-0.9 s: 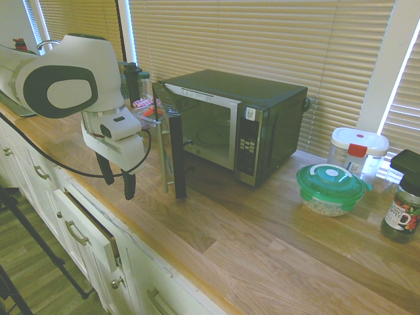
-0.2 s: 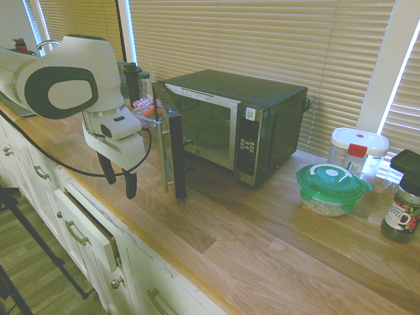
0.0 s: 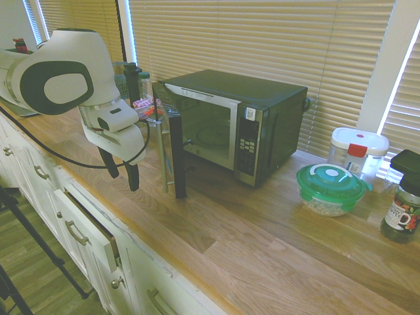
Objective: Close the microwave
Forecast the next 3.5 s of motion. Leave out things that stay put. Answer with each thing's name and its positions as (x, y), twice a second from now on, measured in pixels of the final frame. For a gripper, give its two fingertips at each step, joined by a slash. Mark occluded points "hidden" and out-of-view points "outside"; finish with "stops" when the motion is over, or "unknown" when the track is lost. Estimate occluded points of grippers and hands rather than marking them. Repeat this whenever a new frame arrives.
black microwave door: (167, 136) (167, 136) (167, 136) (174, 135) (184, 132) (191, 129) stops
robot gripper: (115, 177)/(134, 190) (119, 150)/(137, 159) (134, 135)/(152, 143) (154, 124)/(173, 131) (175, 118)/(195, 124) (187, 113)/(208, 120) (190, 112)/(212, 120) (190, 109)/(212, 117)

